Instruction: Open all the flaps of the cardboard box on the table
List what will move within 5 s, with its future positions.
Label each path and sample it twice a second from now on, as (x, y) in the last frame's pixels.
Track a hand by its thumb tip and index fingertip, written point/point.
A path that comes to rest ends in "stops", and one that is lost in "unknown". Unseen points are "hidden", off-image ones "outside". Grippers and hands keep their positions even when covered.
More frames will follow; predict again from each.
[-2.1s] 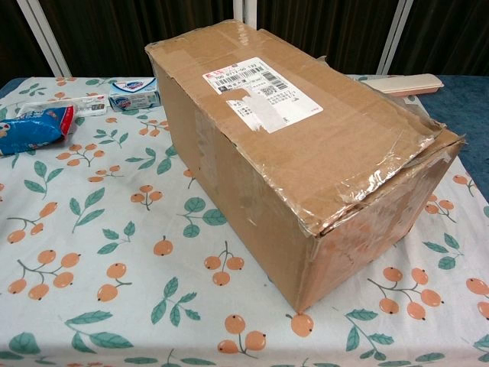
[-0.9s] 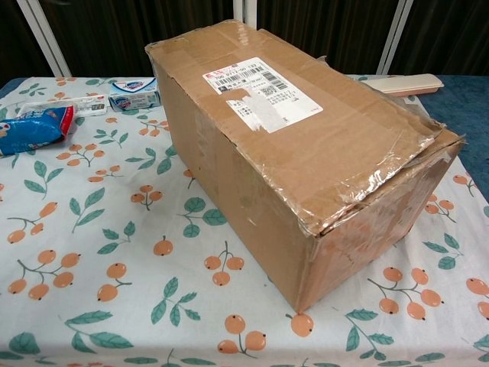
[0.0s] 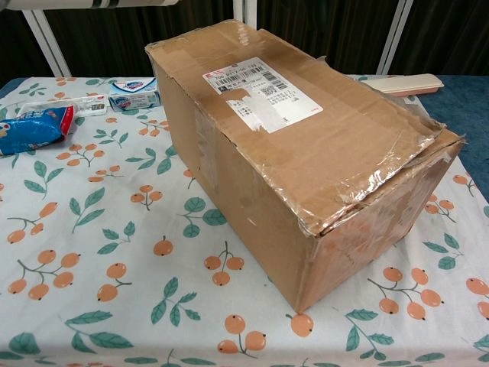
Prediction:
brown cardboard box: (300, 159) (298, 160) (295, 159) (294, 153) (291, 151) (288, 161) (294, 167) (294, 167) (294, 167) (294, 167) (298, 164)
left robot hand: outside (342, 20)/(310, 46) (337, 31)/(301, 59) outside outside outside outside outside outside outside outside
right robot hand: outside outside outside outside outside outside outside (303, 86)/(255, 141) (297, 95)/(264, 150) (291, 112)/(279, 163) (306, 106)/(295, 152)

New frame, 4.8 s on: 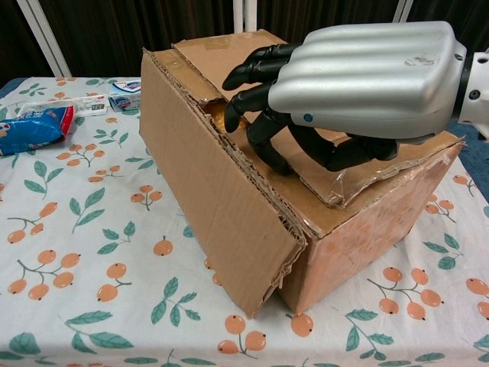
brown cardboard box: (294, 167) (305, 159) (311, 154) (318, 151) (325, 154) (321, 163) (320, 164) (320, 163) (319, 158) (318, 158) (320, 164)
right robot hand: (294, 125)/(286, 171) (329, 67)/(315, 116) outside outside outside outside outside (325, 102)/(273, 17) outside outside outside

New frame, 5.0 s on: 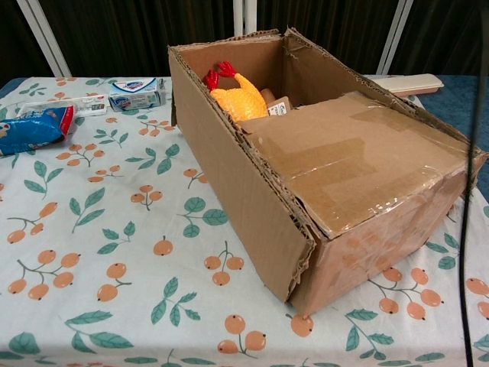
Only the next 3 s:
brown cardboard box: (320, 164) (320, 164) (320, 164) (331, 167) (337, 167) (333, 174) (339, 187)
right robot hand: outside (354, 38)/(309, 77) (339, 73)/(298, 109) (376, 24)/(334, 54) outside outside outside

